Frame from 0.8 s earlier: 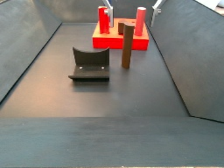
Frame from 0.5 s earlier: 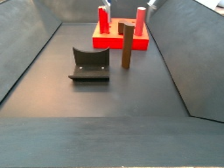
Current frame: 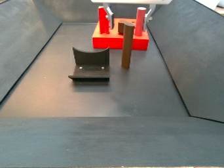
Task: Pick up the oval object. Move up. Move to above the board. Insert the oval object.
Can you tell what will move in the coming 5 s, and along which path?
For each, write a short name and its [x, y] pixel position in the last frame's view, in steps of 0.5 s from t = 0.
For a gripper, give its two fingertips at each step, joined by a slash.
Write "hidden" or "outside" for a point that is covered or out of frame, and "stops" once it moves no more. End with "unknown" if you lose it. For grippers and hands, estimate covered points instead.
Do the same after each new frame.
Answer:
brown oval peg: [127, 46] [127, 46] [127, 46] [127, 46] [128, 46] [125, 43] [124, 37] [124, 27] [128, 13] [129, 3] [127, 1]
gripper: [114, 28]/[142, 29] [117, 32]/[142, 35] [120, 33]/[141, 39] [119, 32]/[139, 40] [124, 34]/[133, 37] [123, 30]/[131, 34] [120, 28]/[128, 32] [122, 12]/[131, 15] outside outside outside

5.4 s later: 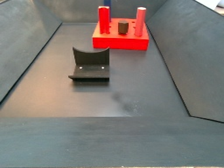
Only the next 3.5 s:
brown oval peg: hidden hidden [121, 1] [123, 3] [125, 4] [126, 6] [124, 9] [121, 13]
gripper: outside outside outside outside outside outside outside [118, 1]/[126, 1]

